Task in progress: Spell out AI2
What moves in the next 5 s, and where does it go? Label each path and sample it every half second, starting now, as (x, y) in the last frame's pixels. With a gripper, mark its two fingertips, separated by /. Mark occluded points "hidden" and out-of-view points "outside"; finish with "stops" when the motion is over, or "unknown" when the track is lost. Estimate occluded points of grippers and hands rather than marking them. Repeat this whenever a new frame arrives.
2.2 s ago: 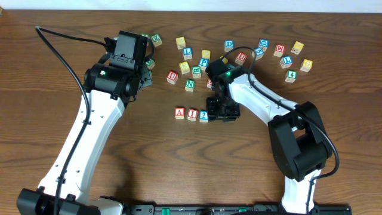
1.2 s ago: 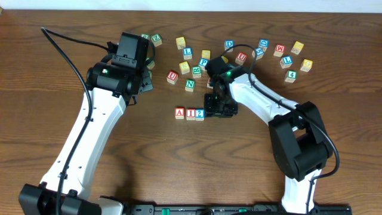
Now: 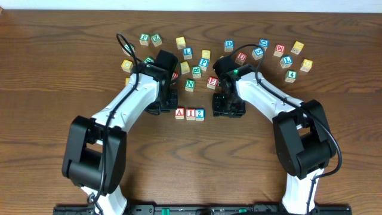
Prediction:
red letter A block: (180, 113) (180, 113) (180, 113) (181, 114) (184, 115) (187, 115) (191, 115) (194, 116) stops
red letter I block: (190, 115) (190, 115) (190, 115) (191, 115) (194, 115) (196, 115) (200, 115) (202, 116) stops
blue number 2 block: (200, 115) (200, 115) (200, 115) (201, 115) (203, 115) (205, 115) (209, 115) (211, 116) stops
robot's left gripper: (165, 108)/(166, 108) (168, 107)/(169, 107) (172, 109)/(173, 110) (175, 113)/(176, 113) (179, 115)/(180, 115) (182, 115)/(182, 115) (185, 115)/(186, 115) (188, 116)/(189, 117) stops
robot's right gripper: (216, 115)/(228, 116) (216, 115)/(228, 116) (215, 114)/(228, 115) (215, 114)/(228, 115) (215, 115)/(228, 116) (215, 116)/(227, 117) (215, 116)/(227, 117) (218, 117)/(228, 118) (221, 117)/(231, 118) (222, 117)/(231, 118) (226, 115)/(235, 116)

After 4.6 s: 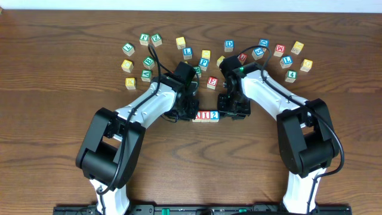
robot's left gripper: (191, 116)/(191, 117) (186, 116)/(187, 117) (177, 111)/(178, 111) (165, 97)/(166, 97) (103, 76)/(125, 71) (91, 78)/(124, 70) stops
robot's right gripper: (222, 117)/(231, 118) (226, 114)/(235, 116) (229, 109)/(239, 110) (236, 98)/(247, 100) (254, 76)/(281, 81) (265, 72)/(297, 78) (268, 83)/(301, 88) (280, 71)/(316, 72) (283, 111)/(317, 112) (277, 121)/(308, 122) (277, 121)/(308, 122)

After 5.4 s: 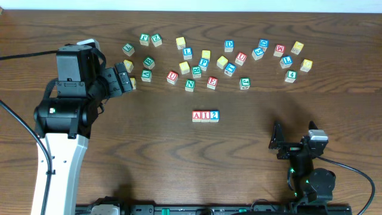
robot's left gripper: (91, 78)/(124, 70) (91, 80)/(124, 73) (78, 87)/(113, 79) (81, 107)/(115, 102) (88, 120)/(121, 117) (91, 124)/(123, 121) stops

